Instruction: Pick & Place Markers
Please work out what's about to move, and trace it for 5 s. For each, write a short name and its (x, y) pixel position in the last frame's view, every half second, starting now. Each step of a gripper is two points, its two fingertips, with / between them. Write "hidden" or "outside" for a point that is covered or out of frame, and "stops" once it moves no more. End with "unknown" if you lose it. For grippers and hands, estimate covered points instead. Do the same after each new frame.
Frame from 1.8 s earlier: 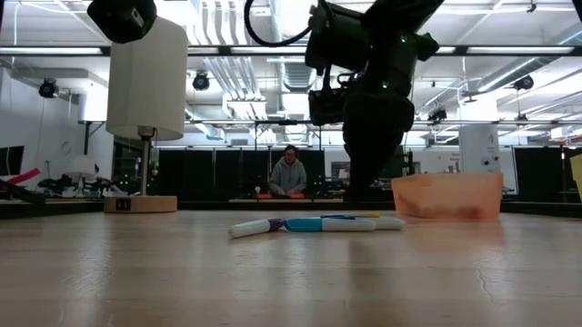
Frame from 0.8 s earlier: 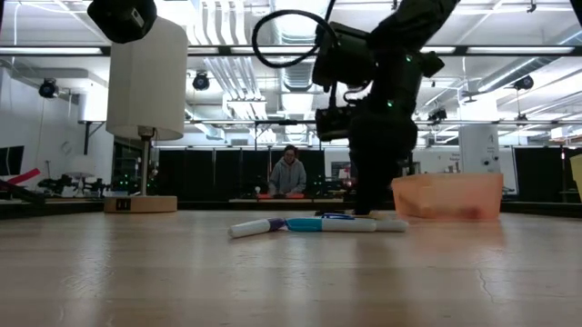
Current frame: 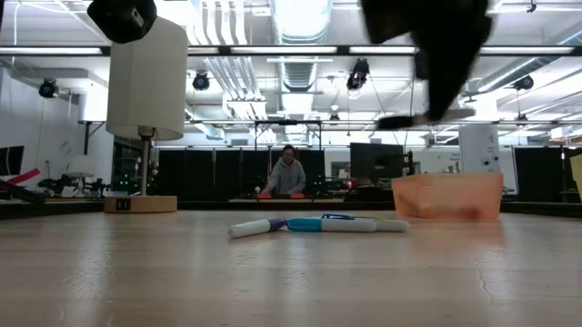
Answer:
blue-capped marker: (365, 223) (365, 223) (365, 223) (365, 223) (365, 223) (365, 223) (365, 223) (365, 223) (365, 223) (366, 223) (400, 223)
robot's right gripper: (433, 123)/(433, 124) outside outside outside outside (461, 79)/(467, 87) (343, 74)/(353, 89) (375, 185)/(378, 187) (388, 228)/(389, 225) (389, 226)/(389, 226) (456, 128)/(456, 129)

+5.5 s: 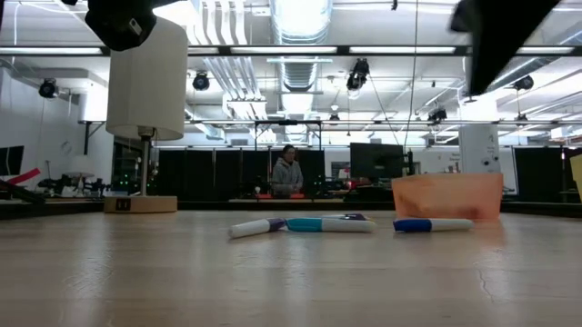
blue-capped marker: (434, 224) (434, 224) (434, 224) (436, 224) (451, 168) (465, 112) hidden hidden hidden hidden hidden
robot's right gripper: (486, 93)/(484, 93) (420, 144)/(410, 143) (438, 206)/(428, 203) (439, 235)/(432, 232) (403, 210)/(401, 210) (465, 119)/(463, 119) outside outside outside (428, 65)/(424, 74) (330, 102)/(334, 106)

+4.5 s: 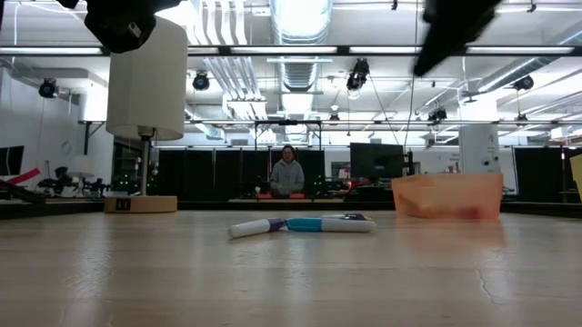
teal-capped marker: (330, 224) (330, 224) (330, 224) (324, 224) (337, 166) (477, 99) (579, 60) hidden hidden hidden hidden
robot's right gripper: (428, 65)/(424, 74) (330, 102)/(334, 106) (319, 181)/(322, 182) (325, 243)/(327, 241) (326, 174)/(327, 175) (470, 73)/(470, 75) outside outside outside (577, 76)/(568, 86) (362, 55)/(373, 59)

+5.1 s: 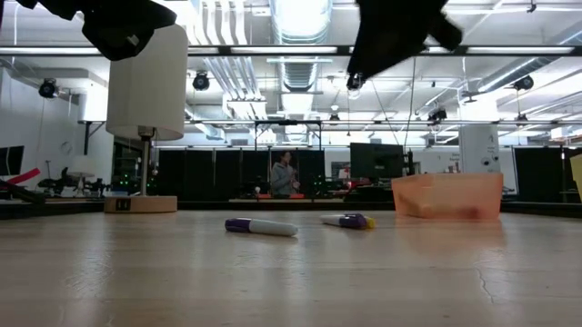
yellow-capped marker: (349, 221) (349, 221) (349, 221) (349, 221) (366, 208) (447, 144) (580, 116) hidden hidden hidden hidden
robot's left gripper: outside outside outside outside (168, 2)/outside (167, 6)/outside stops
robot's right gripper: (352, 71)/(364, 75) (342, 151)/(353, 154) (330, 179)/(339, 184) (340, 221)/(348, 221) (352, 214)/(355, 214) (433, 150)/(435, 150) outside outside outside (416, 61)/(423, 68) (357, 131)/(368, 129)

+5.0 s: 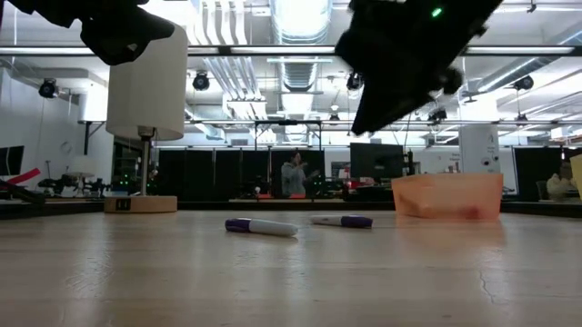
purple-capped marker: (342, 221) (342, 221) (342, 221) (342, 221) (365, 196) (388, 172) (441, 141) (578, 94) hidden hidden hidden
robot's right gripper: (357, 131)/(368, 129) (318, 162)/(329, 163) (320, 181)/(332, 184) (327, 207)/(338, 210) (324, 234)/(334, 234) (324, 222)/(326, 222) (403, 149)/(404, 149) outside outside outside (393, 32)/(400, 52)

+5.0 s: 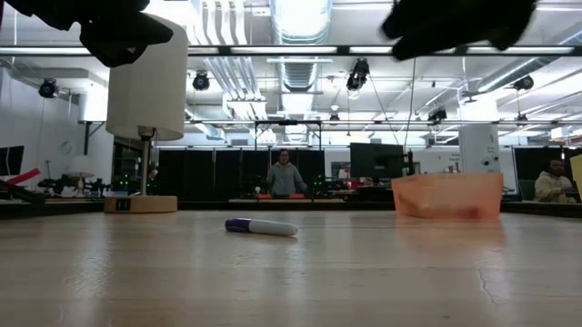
purple-capped marker: (261, 227) (261, 227) (261, 227) (251, 227) (268, 201) (391, 83) (555, 13) hidden hidden hidden hidden
robot's right gripper: (393, 32)/(400, 52) (310, 122)/(326, 126) (252, 198)/(274, 191) (248, 232)/(266, 225) (267, 220)/(268, 219) (382, 81)/(383, 82) outside outside outside outside outside/(568, 56)

